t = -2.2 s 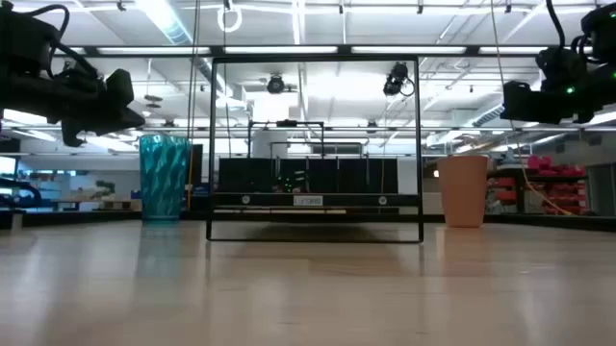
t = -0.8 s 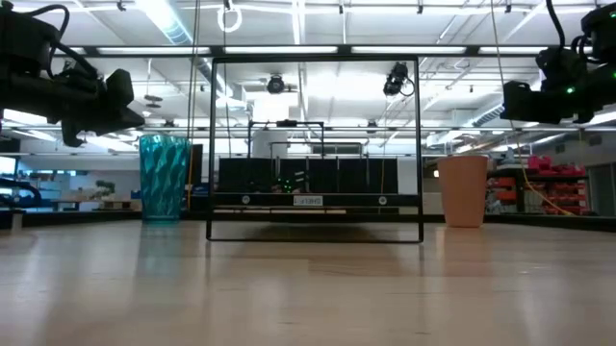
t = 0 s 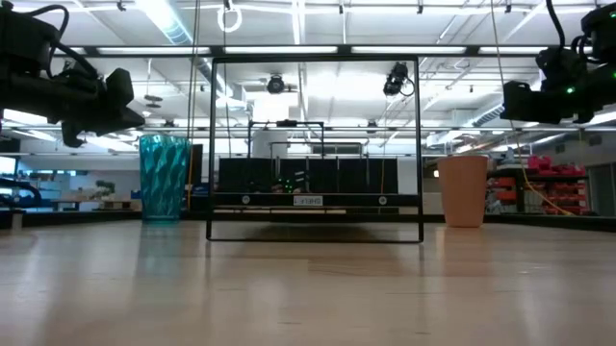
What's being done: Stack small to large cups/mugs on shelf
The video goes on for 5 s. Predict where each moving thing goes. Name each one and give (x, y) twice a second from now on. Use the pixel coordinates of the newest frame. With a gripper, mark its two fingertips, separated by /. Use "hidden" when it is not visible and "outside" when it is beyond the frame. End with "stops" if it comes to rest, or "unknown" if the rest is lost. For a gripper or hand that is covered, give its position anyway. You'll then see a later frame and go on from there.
robot's left gripper: (142, 123)/(144, 122) (142, 121)/(143, 119) (144, 64)/(144, 63) outside outside outside outside outside outside outside outside
robot's right gripper: (501, 116)/(509, 117) (499, 97)/(506, 103) (492, 66)/(496, 76) (498, 13)/(498, 25) (500, 2)/(498, 15) (498, 6)/(496, 20) outside/(486, 12) outside outside outside outside

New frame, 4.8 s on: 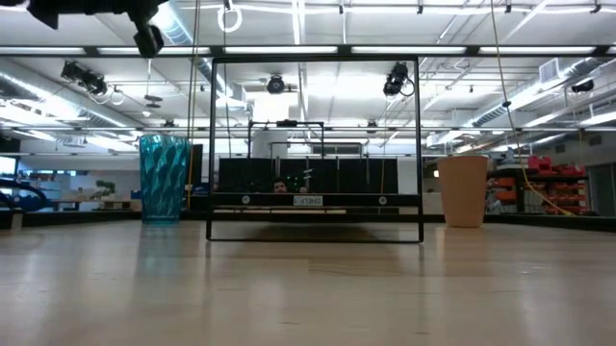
robot's left gripper: outside outside (35, 29)/(35, 28) (94, 71)/(95, 70) (84, 93)/(87, 91) outside outside outside outside outside outside

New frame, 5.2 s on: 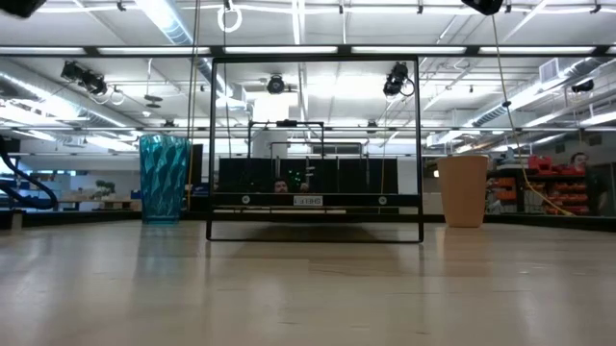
pink plastic cup: hidden (123, 9) (241, 23) (283, 68) (293, 93) (303, 117) (307, 136) (306, 144) stops
robot's left gripper: outside outside (232, 12)/(232, 12) (273, 80)/(273, 80) (292, 109)/(292, 109) (295, 126)/(295, 126) (291, 135)/(291, 135) (293, 136)/(294, 135) (295, 137)/(298, 133) (308, 99)/(314, 91) (281, 82)/(287, 77)
robot's right gripper: outside outside outside outside outside/(420, 7) stops

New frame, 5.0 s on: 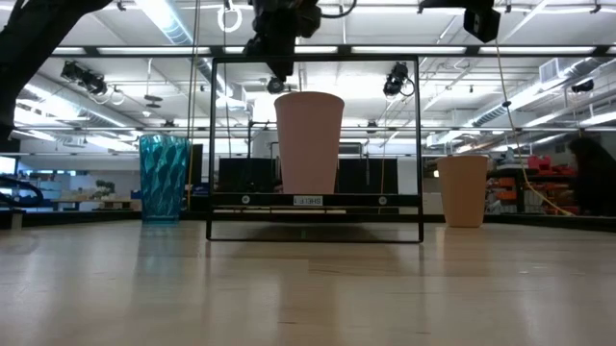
orange plastic cup: (463, 190) (463, 190) (463, 190) (463, 190) (463, 190) (463, 190) (463, 190) (463, 190) (463, 190) (445, 158) (423, 118)
robot's left gripper: (281, 82)/(287, 77) (236, 40)/(241, 36) outside (158, 6)/(161, 1) (167, 64)/(170, 58) (128, 84)/(131, 76) (109, 91)/(112, 85) (107, 93)/(110, 87) (108, 94)/(111, 88) (111, 93)/(113, 88) (116, 92)/(118, 89)
robot's right gripper: outside/(423, 9) outside/(427, 6) outside/(429, 5) outside/(431, 0) (448, 48)/(455, 55) (465, 108)/(474, 111) (464, 134)/(472, 136) (477, 163)/(485, 164) (472, 166)/(480, 167) (475, 165)/(475, 165) (438, 104)/(438, 104)

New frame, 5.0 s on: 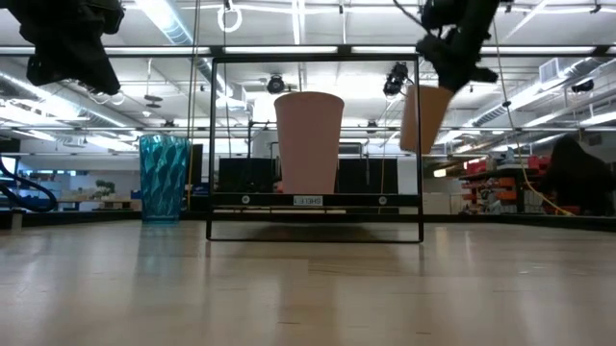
orange plastic cup: (423, 118) (366, 79) (346, 114) (340, 124) (334, 128) (329, 138) (325, 145) (323, 149) (323, 151) stops
robot's left gripper: (116, 92)/(118, 89) (118, 92)/(119, 89) (134, 83)/(135, 82) (128, 37)/(133, 34) (148, 63)/(157, 59) (143, 102)/(154, 100) (153, 127)/(164, 125) (149, 137)/(160, 136) (156, 138)/(168, 136) (146, 157)/(157, 156) (151, 155)/(158, 154)
robot's right gripper: (438, 104)/(438, 104) (381, 72)/(381, 72) (360, 102)/(360, 102) (353, 112)/(353, 112) (347, 114)/(347, 114) (342, 124)/(342, 124) (338, 130)/(338, 130) (338, 130)/(338, 131) (339, 134)/(339, 134) (337, 133)/(337, 133) (332, 131)/(336, 133)

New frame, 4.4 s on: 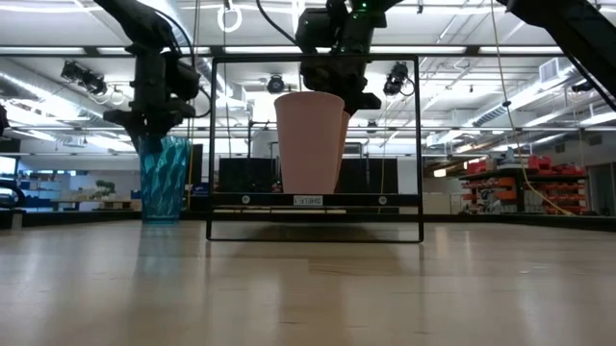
teal textured tumbler: (163, 178) (164, 178) (165, 179) (166, 179) (176, 167) (208, 113) (255, 95) (291, 115) hidden hidden hidden
robot's left gripper: (144, 157)/(155, 156) (151, 155)/(158, 154) (152, 155)/(157, 154) (155, 155)/(157, 154) (157, 153)/(157, 153) (191, 82)/(191, 82) (238, 76)/(239, 76) (277, 96)/(277, 95) (295, 121)/(296, 121) (293, 132)/(294, 132) (295, 134)/(296, 133)
robot's right gripper: (336, 133)/(336, 133) (332, 130)/(336, 132) (332, 131)/(336, 134) (333, 126)/(338, 130) (341, 90)/(345, 94) (374, 44)/(378, 48) (405, 52)/(409, 55) (447, 97)/(452, 98) (435, 121)/(440, 124) (426, 121)/(430, 123) (417, 125)/(422, 128)

